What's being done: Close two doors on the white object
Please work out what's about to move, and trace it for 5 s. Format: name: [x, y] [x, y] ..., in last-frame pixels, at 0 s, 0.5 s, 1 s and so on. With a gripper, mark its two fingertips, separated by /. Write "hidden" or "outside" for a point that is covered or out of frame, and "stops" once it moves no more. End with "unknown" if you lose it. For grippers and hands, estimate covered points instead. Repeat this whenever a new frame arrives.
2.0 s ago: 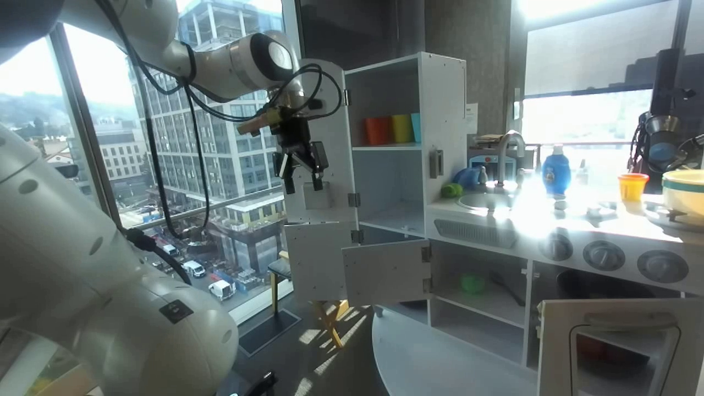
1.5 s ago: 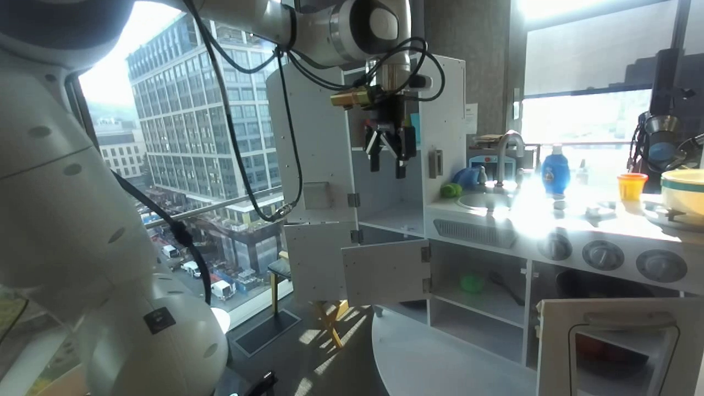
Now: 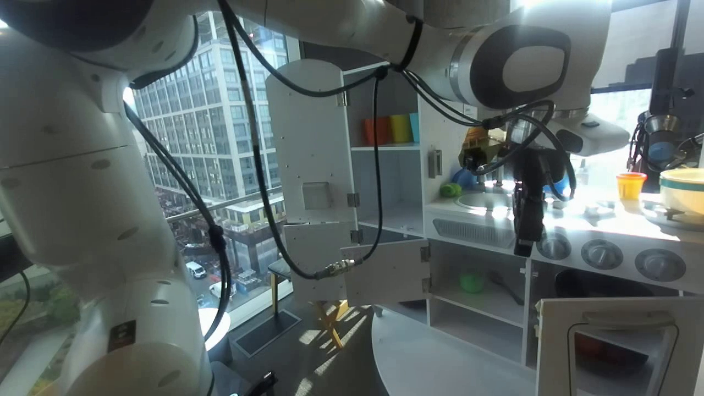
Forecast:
white oven door with window: [619, 371] [619, 371] [619, 371] [615, 365] [611, 359] [609, 353] [607, 346] stops
gripper: [525, 255]/[521, 227] [519, 279]/[523, 253] [525, 287]/[530, 260] [569, 353]/[575, 320] [556, 384]/[557, 345] [537, 356]/[536, 316] [533, 358]/[527, 315] [483, 349]/[473, 306] [415, 310]/[406, 274] [370, 249]/[361, 223] [350, 243]/[342, 218]

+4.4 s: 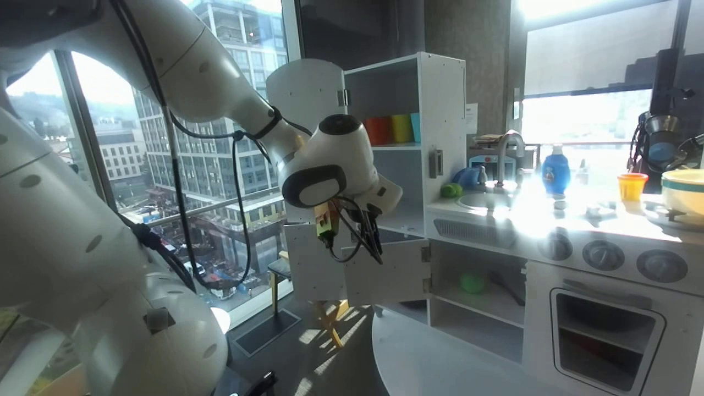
white cabinet door with grey handle: [386, 273] [386, 273] [386, 273] [386, 273] [386, 273] [387, 270] [390, 266] [390, 278] [400, 293] [409, 297] [408, 297]
gripper: [378, 255]/[369, 228] [353, 243]/[345, 218] [346, 244]/[338, 219] [341, 242]/[334, 217] [352, 232]/[345, 206] [395, 243]/[390, 218] [418, 243]/[412, 220] [426, 243]/[418, 225] [426, 246]/[416, 229] [425, 248]/[414, 230] [404, 285]/[397, 265]

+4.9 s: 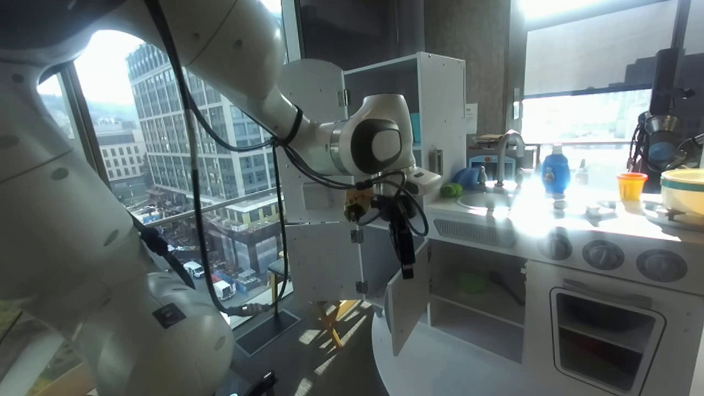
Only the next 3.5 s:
white cabinet door with grey handle: [408, 297] [407, 296] [407, 296] [408, 296] [425, 297] [463, 293] [470, 289] [475, 286]
gripper: [410, 278]/[402, 258] [388, 291]/[378, 270] [368, 297]/[359, 276] [373, 277]/[374, 254] [419, 283]/[419, 259] [441, 284]/[436, 260] [468, 285]/[459, 261] [477, 288]/[469, 263]

